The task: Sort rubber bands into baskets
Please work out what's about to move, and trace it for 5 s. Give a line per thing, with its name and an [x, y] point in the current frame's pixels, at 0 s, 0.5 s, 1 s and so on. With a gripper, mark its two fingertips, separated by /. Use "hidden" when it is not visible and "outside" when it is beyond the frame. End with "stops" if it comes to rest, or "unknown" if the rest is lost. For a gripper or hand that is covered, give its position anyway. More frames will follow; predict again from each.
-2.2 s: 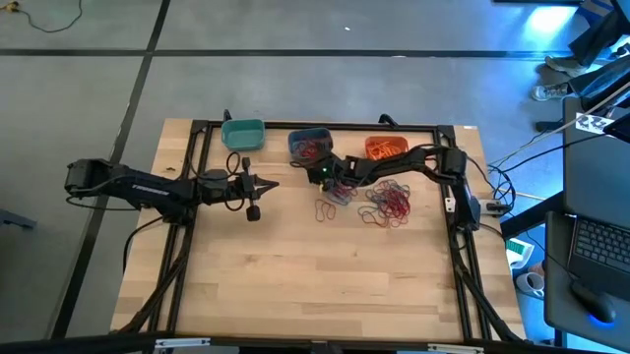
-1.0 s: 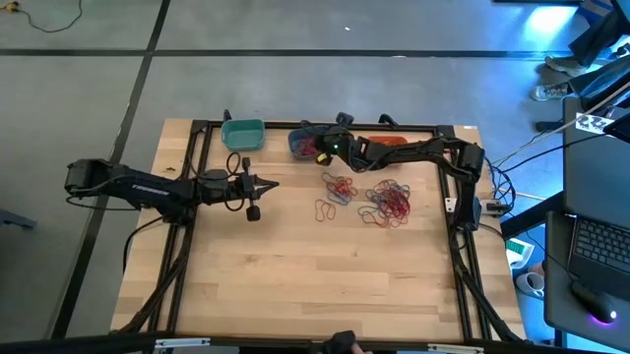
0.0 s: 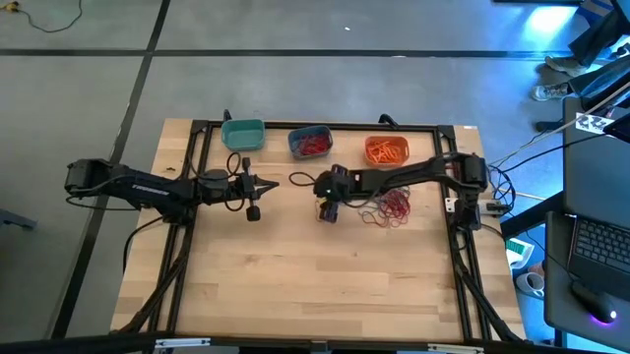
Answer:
red rubber band: [325, 209] [325, 209] [325, 209] hidden hidden [308, 150] [310, 147] stops
robot's right gripper: [319, 202]/[322, 189] [321, 203]/[322, 197] [321, 191]/[321, 190] [317, 167]/[317, 166] [311, 134]/[311, 133] [317, 115]/[318, 114] [314, 135]/[319, 127] [333, 179]/[335, 168] [356, 189]/[357, 181] [352, 189]/[355, 182] [353, 185]/[354, 183]

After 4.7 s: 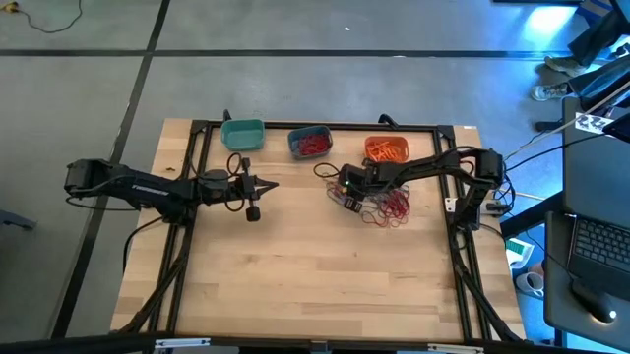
red rubber band: [344, 192] [344, 192] [341, 189] [331, 181] [321, 173] [312, 169] [308, 176] [306, 173] [314, 187] [309, 204] [311, 205]
orange rubber band: hidden hidden hidden hidden hidden hidden [310, 173] [301, 172] hidden [311, 191] [312, 190]
robot's right gripper: [352, 190]/[355, 183] [357, 177]/[358, 176] [344, 152]/[344, 152] [324, 136]/[325, 135] [315, 148]/[315, 148] [309, 136]/[309, 135] [310, 145]/[310, 144] [308, 159]/[308, 158] [307, 165]/[307, 164] [313, 186]/[313, 186] [331, 206]/[334, 194]

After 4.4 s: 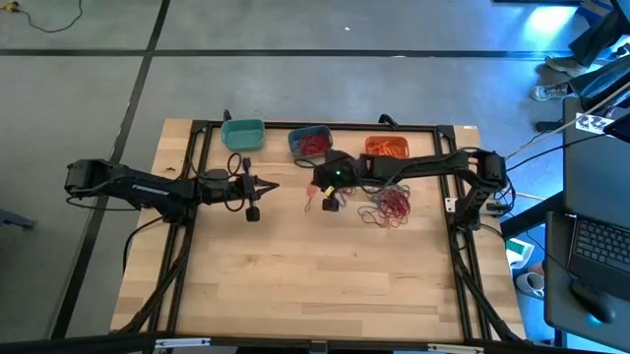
red rubber band: [309, 204] [311, 205] [313, 206] [315, 207] hidden hidden hidden [310, 148] stops
robot's right gripper: [311, 184]/[311, 183] [331, 205]/[333, 195] [323, 216]/[323, 202] [322, 207]/[323, 201] [322, 187]/[322, 186] [313, 165]/[314, 165] [309, 131]/[309, 131] [312, 126]/[312, 125] [313, 164]/[316, 153] [312, 192]/[314, 182] [312, 192]/[314, 182]

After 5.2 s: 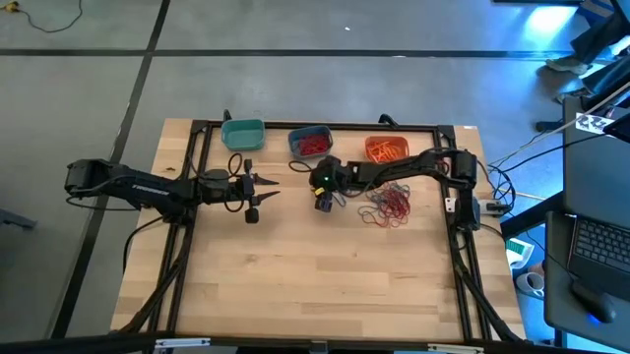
orange rubber band: [314, 188] [317, 191] [320, 194] [340, 192] [364, 169] [373, 154] [376, 153] stops
robot's right gripper: [312, 190]/[315, 180] [315, 187]/[317, 182] [317, 182]/[317, 182] [338, 176]/[338, 176] [377, 152]/[377, 151] [382, 149]/[387, 145] [356, 164]/[363, 155] [334, 178]/[339, 168] [326, 182]/[331, 172] [331, 175]/[331, 175] [316, 180]/[317, 179]

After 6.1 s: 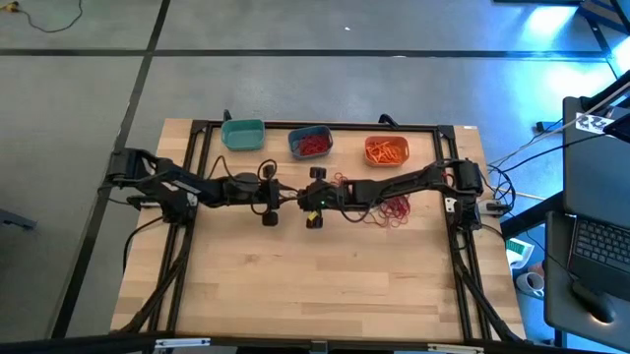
blue-green rubber band: [295, 199] [296, 199] [300, 200] [289, 190] [256, 148] hidden hidden hidden [251, 137] stops
robot's left gripper: [294, 191]/[295, 198] [295, 197]/[295, 198] [296, 197]/[296, 197] [284, 184]/[284, 184] [257, 144]/[257, 144] [234, 121]/[235, 122] [240, 129]/[247, 134] [292, 163]/[295, 171] [313, 179]/[315, 187] [311, 185]/[313, 193] [311, 195]/[311, 204]
robot's right gripper: [298, 196]/[298, 196] [297, 196]/[297, 196] [301, 201]/[302, 191] [322, 222]/[323, 211] [329, 231]/[330, 220] [328, 230]/[330, 219] [328, 231]/[330, 219] [335, 225]/[338, 214] [345, 213]/[350, 203] [345, 204]/[350, 198] [344, 205]/[345, 205]

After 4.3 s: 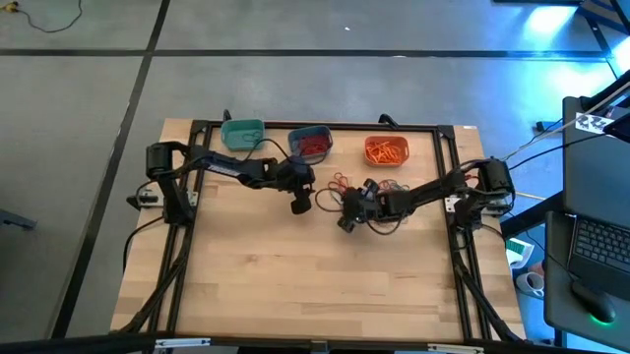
blue-green rubber band: [338, 198] [334, 206] [330, 214] [327, 220] [324, 223] [324, 226] [318, 217] [299, 188] [280, 159] [252, 142] [241, 140]
robot's left gripper: [312, 184]/[314, 192] [313, 190]/[314, 198] [310, 198]/[309, 206] [321, 209]/[319, 218] [324, 216]/[323, 225] [325, 223]/[323, 229] [323, 226]/[323, 228] [313, 211]/[313, 211] [281, 157]/[281, 157] [249, 123]/[249, 123] [238, 119]/[241, 122]
robot's right gripper: [342, 205]/[347, 197] [346, 204]/[346, 203] [339, 211]/[339, 211] [330, 221]/[330, 221] [326, 220]/[326, 220] [322, 224]/[322, 224] [321, 231]/[322, 227] [337, 230]/[337, 223] stops

